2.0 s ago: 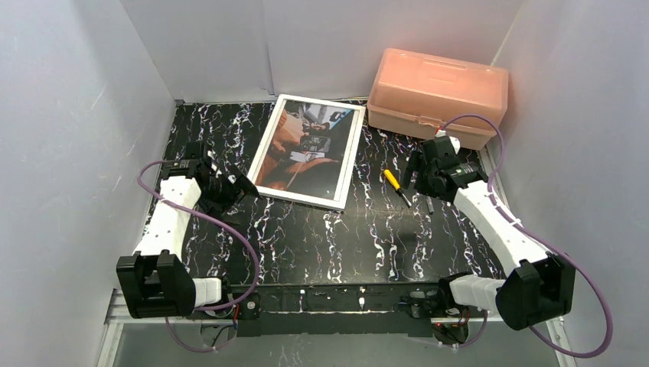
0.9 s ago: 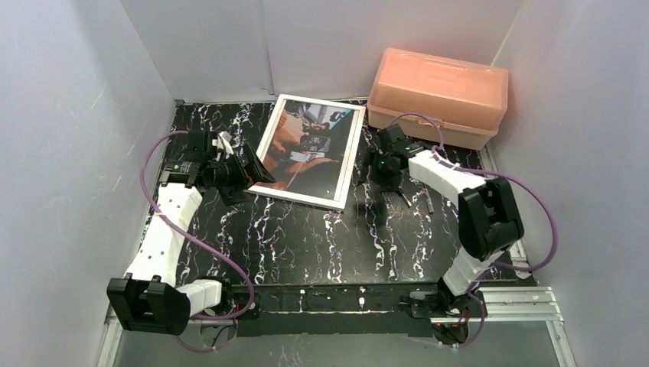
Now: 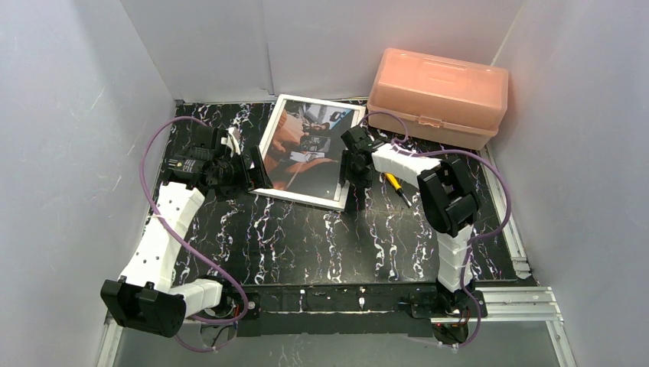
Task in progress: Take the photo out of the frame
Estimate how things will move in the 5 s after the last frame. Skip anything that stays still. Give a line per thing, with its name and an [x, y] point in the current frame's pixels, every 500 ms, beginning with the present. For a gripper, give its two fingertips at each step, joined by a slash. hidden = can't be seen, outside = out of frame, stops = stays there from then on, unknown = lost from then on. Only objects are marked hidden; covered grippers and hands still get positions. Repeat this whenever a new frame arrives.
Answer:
white wooden picture frame: [308, 150] [309, 151] [311, 153] [308, 158] [305, 160] [303, 161] [301, 165] [297, 165] [292, 162] stops
robot's left gripper: [243, 195]/[273, 185] [240, 196]/[267, 187] [255, 202]/[283, 193] [294, 210]/[323, 214] [316, 206]/[337, 230] [317, 202]/[329, 233] [316, 198]/[324, 228] [320, 202]/[321, 212] [317, 197]/[319, 204] [313, 192]/[317, 199] [313, 192]/[317, 200]
robot's right gripper: [343, 185]/[358, 187] [348, 187]/[348, 187] [351, 186]/[353, 186] [349, 191]/[351, 192] [349, 192]/[352, 192] [351, 193]/[353, 193] [350, 195]/[352, 195] [347, 193]/[349, 193] [336, 177]/[355, 184] [329, 158]/[344, 170] [328, 159]/[335, 165]

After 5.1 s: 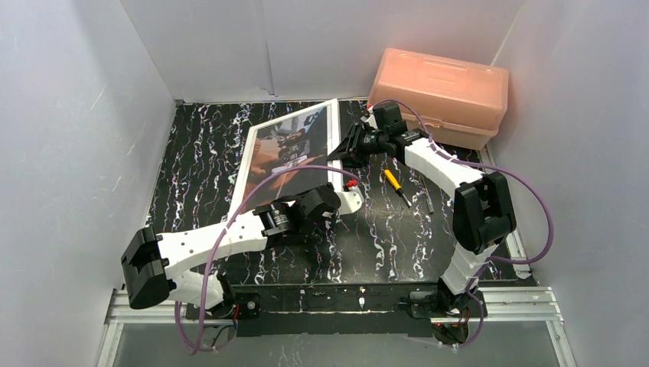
white wooden picture frame: [290, 160] [297, 152] [317, 155] [347, 159] [363, 162] [353, 172] [344, 180] [337, 183] [329, 187] [315, 193] [304, 194]
robot's left gripper: [314, 193]/[318, 201] [326, 180]/[347, 210] [307, 155]/[342, 173] [296, 152]/[332, 151] [311, 154]/[344, 143] [322, 160]/[352, 143] [316, 155]/[342, 130] [313, 155]/[338, 128] [306, 157]/[328, 131] [294, 164]/[307, 146] [285, 172]/[292, 162]
robot's right gripper: [329, 159]/[333, 163] [331, 156]/[335, 159] [344, 154]/[349, 156] [369, 145]/[374, 146] [380, 145]/[386, 145] [363, 158]/[369, 157] [354, 165]/[361, 163] [340, 169]/[353, 163] [326, 182]/[340, 173] [320, 186]/[332, 177] [319, 182]/[332, 174]

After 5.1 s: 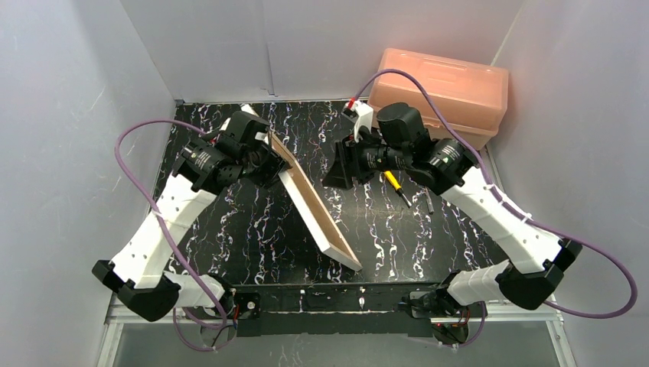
white wooden picture frame: [303, 194] [308, 201] [313, 206] [318, 197] [321, 194] [325, 193] stops
robot's left gripper: [284, 173]/[289, 165] [274, 198]/[279, 192] [279, 207]/[283, 201] [275, 196]/[280, 191] [273, 198]/[278, 194] [274, 196]/[280, 191] [274, 197]/[280, 192] [267, 209]/[285, 198] [269, 212]/[283, 206] [276, 201]/[281, 199] [274, 194]/[278, 193]
robot's right gripper: [322, 181]/[335, 173] [335, 171]/[352, 164] [335, 172]/[352, 166] [334, 172]/[351, 167] [347, 166]/[364, 164] [349, 167]/[365, 165] [353, 166]/[370, 164] [366, 168]/[384, 168] stops

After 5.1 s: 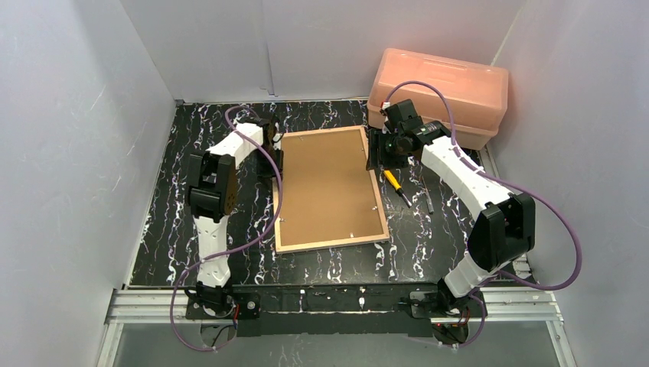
yellow-handled screwdriver: [396, 187] [396, 187] [396, 187] [396, 187] [397, 187] [397, 187] [384, 179] [371, 170] [343, 160] [309, 153] [302, 153]
robot's left gripper: [272, 189]/[280, 188] [261, 180]/[282, 178] [246, 188]/[277, 181] [245, 205]/[275, 196] [258, 206]/[286, 200] [258, 205]/[287, 202] [258, 203]/[287, 202] [268, 203]/[295, 200] [295, 185]/[315, 183] [301, 174]/[314, 172] [304, 173]/[313, 172]
robot's right gripper: [368, 167]/[385, 167] [371, 169]/[389, 170] [393, 167]/[416, 172] [396, 175]/[417, 178] [390, 184]/[407, 183] [389, 180]/[404, 178] [389, 184]/[400, 183] [389, 179]/[393, 179] [330, 158]/[333, 158] [305, 147]/[307, 147] [298, 149]/[300, 150]

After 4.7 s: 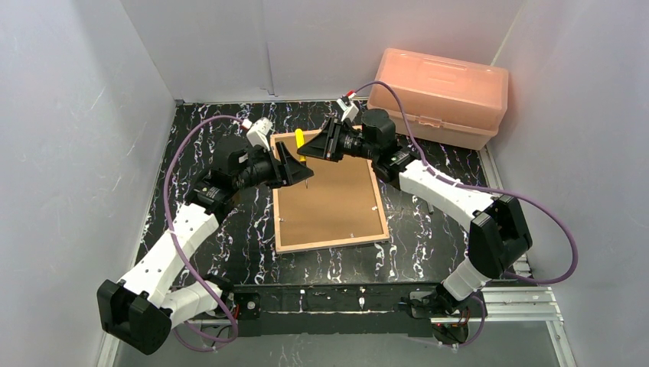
yellow-handled screwdriver: [302, 153] [302, 153] [304, 149] [307, 152] [317, 174] [323, 187] [326, 195] [326, 199] [325, 201] [325, 203] [336, 196]
robot's left gripper: [302, 173]/[313, 171] [303, 177]/[313, 176] [304, 179]/[312, 178] [310, 185]/[311, 185] [307, 206]/[308, 206] [310, 216]/[310, 216] [310, 223]/[310, 224] [309, 225]/[310, 226] [308, 226]/[309, 227] [307, 226]/[308, 227] [283, 202]/[302, 217]
robot's right gripper: [299, 149]/[301, 150] [299, 148]/[301, 149] [301, 146]/[304, 147] [298, 147]/[308, 151] [328, 160]/[341, 163] [323, 180]/[331, 179] [319, 197]/[325, 195] [319, 204]/[322, 203] [319, 204]/[323, 201] [321, 207]/[323, 206] [332, 203]/[336, 202]

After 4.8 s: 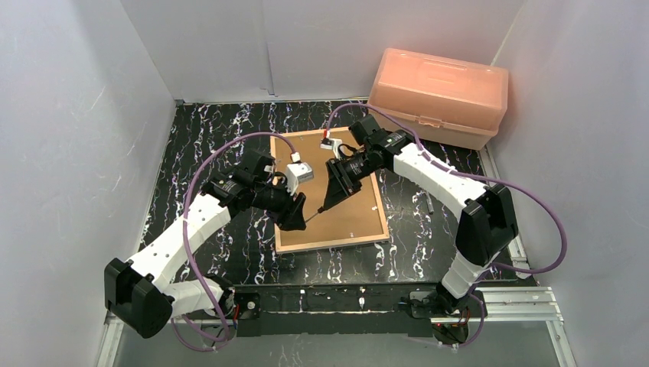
yellow-handled screwdriver: [327, 204] [350, 183] [374, 162] [374, 164] [369, 168] [364, 172] [355, 176] [337, 183] [317, 194] [311, 198] [312, 199]
robot's left gripper: [300, 217]/[306, 226] [258, 195]/[289, 201] [254, 208]/[279, 205] [263, 206]/[279, 203] [269, 208]/[281, 205] [276, 211]/[282, 209] [284, 207]/[290, 206] [281, 195]/[292, 194] [275, 200]/[285, 198] [280, 201]/[290, 198] [281, 197]/[291, 195]
robot's right gripper: [324, 206]/[326, 205] [345, 191]/[350, 190] [364, 170]/[370, 169] [358, 174]/[364, 173] [355, 173]/[361, 173] [353, 176]/[358, 175] [347, 180]/[352, 180] [320, 200]/[325, 198] [310, 202]/[314, 201] [304, 206]/[309, 205] [304, 210]/[308, 209]

